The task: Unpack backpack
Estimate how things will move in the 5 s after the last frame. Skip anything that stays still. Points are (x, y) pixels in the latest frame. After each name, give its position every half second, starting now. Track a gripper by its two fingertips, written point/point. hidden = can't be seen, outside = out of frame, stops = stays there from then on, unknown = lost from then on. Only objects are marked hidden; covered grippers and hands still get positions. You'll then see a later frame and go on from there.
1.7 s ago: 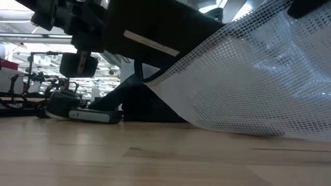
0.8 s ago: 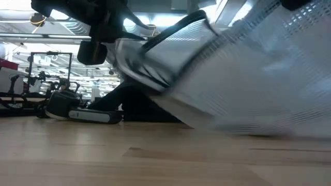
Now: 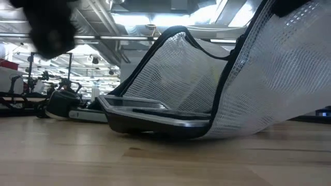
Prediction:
white mesh zipper pouch: (243, 72) (243, 72) (242, 72) (258, 91) (269, 98) (279, 98) (284, 103) (281, 108) stops
black and silver calculator: (164, 118) (164, 118) (164, 119) (184, 120) (201, 121) (218, 122) (228, 123) (232, 121) (235, 120) stops
left gripper: (59, 44)/(49, 54) (84, 86)/(72, 93) (109, 127)/(95, 132) (143, 131)/(134, 138) (166, 125)/(160, 133) (184, 112)/(178, 121) (177, 110)/(170, 117) (150, 119)/(142, 126) (87, 126)/(56, 131) (40, 106)/(1, 109) (31, 98)/(0, 101)
right gripper: (279, 17)/(273, 10) (277, 16)/(270, 10) (275, 15)/(268, 9) (302, 45)/(295, 38) (306, 60)/(297, 51) (294, 65)/(283, 54) (309, 51)/(303, 41) outside outside (191, 96)/(167, 79) (206, 105)/(185, 96)

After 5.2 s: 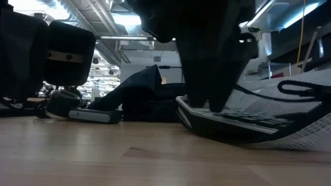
white mesh zipper pouch: (279, 110) (281, 110) (283, 110) (287, 111) (291, 111) (294, 111) (280, 110) (278, 108) (276, 108) (272, 105) (271, 104)
black and silver calculator: (235, 120) (242, 120) (248, 120) (257, 121) (266, 121) (274, 122) (246, 121) (251, 121) (258, 123) (253, 122) (251, 121)
left gripper: (28, 103)/(0, 106) (37, 106)/(0, 109) (45, 108)/(0, 113) (67, 109)/(25, 114) (92, 110)/(57, 114) (115, 110)/(85, 115) (117, 111)/(87, 117) (125, 102)/(101, 107) (151, 70)/(127, 78) (162, 112)/(153, 120) (171, 111)/(162, 121)
right gripper: (216, 112)/(197, 107) (231, 130)/(220, 122) (246, 149)/(244, 137) (258, 151)/(256, 139) (269, 149)/(266, 137) (278, 148)/(274, 136) (235, 149)/(233, 137) (285, 120)/(292, 115) (278, 94)/(303, 84) (273, 50)/(293, 40) (269, 36)/(283, 29)

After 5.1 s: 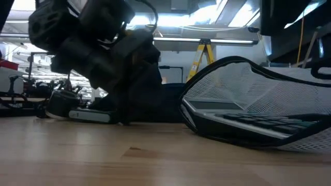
white mesh zipper pouch: (271, 104) (271, 104) (275, 97) (282, 79) (281, 59) (277, 51) (276, 58) (274, 59) (274, 59) (272, 59) (262, 60)
black and silver calculator: (251, 121) (251, 121) (257, 113) (274, 91) (292, 73) (292, 66) (289, 70) (289, 71) (289, 71) (287, 71) (274, 75)
left gripper: (173, 107)/(163, 118) (190, 105)/(185, 115) (194, 85)/(192, 93) (201, 48)/(200, 54) (197, 19)/(199, 24) (190, 0)/(190, 0) (189, 0)/(189, 1) (186, 0)/(187, 4) (186, 0)/(187, 3) (181, 0)/(182, 1) (159, 0)/(162, 0)
right gripper: (269, 35)/(282, 28) (268, 33)/(281, 27) (264, 30)/(277, 25) outside outside outside outside outside (228, 4)/(240, 2) (227, 19)/(233, 11) (227, 20)/(230, 14)

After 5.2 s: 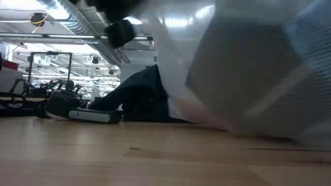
white mesh zipper pouch: (256, 61) (256, 70) (256, 70) (256, 70) (256, 70) (256, 70) (256, 70) (256, 70) (256, 70) (256, 69) (251, 67)
black and silver calculator: (266, 78) (292, 97) stops
black and silver fabric shaver: (79, 109) (79, 109) (79, 109) (76, 109) (76, 109) (77, 109) (77, 109) (77, 109) (72, 104) (78, 71) (57, 4)
left gripper: (147, 0)/(151, 0) (76, 84)/(82, 86) (50, 90)/(70, 90) (43, 107)/(67, 106) (48, 108)/(71, 106) (52, 109)/(75, 107) (51, 109)/(69, 107) (50, 109)/(67, 107) (45, 101)/(62, 101) (46, 67)/(65, 65) (5, 8)/(26, 0)
right gripper: (225, 18)/(228, 13) (219, 32)/(222, 28) (221, 31)/(224, 27) (220, 32)/(223, 28) (221, 32)/(224, 28) (222, 32)/(225, 27) (223, 31)/(226, 27) (223, 31)/(226, 27) (223, 29)/(226, 25) (224, 24)/(227, 20) (214, 15)/(217, 11)

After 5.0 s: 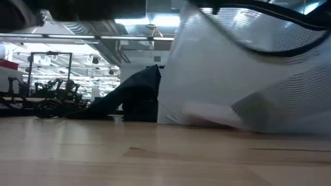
white mesh zipper pouch: (251, 67) (213, 70) (189, 76) (183, 79) (184, 78) (184, 78) (182, 79) (179, 80) (177, 80) (174, 83) (171, 87)
black and silver calculator: (291, 98) (220, 94) (194, 100) (192, 102) (194, 102) (195, 102) (194, 103) (193, 105) (192, 107) (192, 110) (191, 113)
black and silver fabric shaver: (57, 4) (57, 0) (88, 6) (124, 28) (151, 44) (161, 55) (162, 75) (163, 94) (159, 104) (157, 108) (156, 108)
left gripper: (5, 8)/(26, 0) (0, 5)/(16, 0) (18, 0)/(44, 0) (78, 10)/(98, 0) (116, 39)/(132, 19) (123, 47)/(135, 23) (89, 34)/(92, 14) (54, 21)/(50, 4) (81, 36)/(79, 24) outside outside
right gripper: (214, 15)/(217, 11) (164, 14)/(168, 10) (154, 28)/(158, 24) (151, 30)/(155, 26) (151, 25)/(155, 21) (150, 22)/(154, 18) (149, 22)/(153, 18) (148, 22)/(152, 18) (173, 22)/(167, 18) outside outside

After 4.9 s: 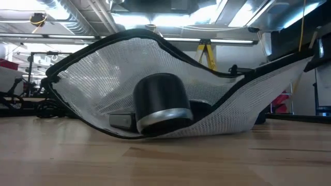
white mesh zipper pouch: (171, 87) (171, 87) (160, 93) (160, 97) (161, 101) (165, 102) (180, 101) stops
black and silver calculator: (191, 113) (191, 113) (173, 113) (174, 113) (175, 113) (180, 113) (195, 112) stops
black and silver fabric shaver: (156, 108) (156, 108) (132, 107) (131, 108) (131, 108) (135, 109) (151, 109) stops
left gripper: outside outside outside outside outside outside outside (40, 15)/(77, 19) (70, 63)/(89, 60) (108, 53)/(116, 34) (156, 50)/(168, 35)
right gripper: outside (190, 98)/(183, 92) (158, 119)/(148, 111) (146, 92)/(137, 87) (151, 84)/(142, 81) (141, 108)/(129, 106) outside outside outside (318, 54)/(328, 62) (308, 60)/(321, 70)

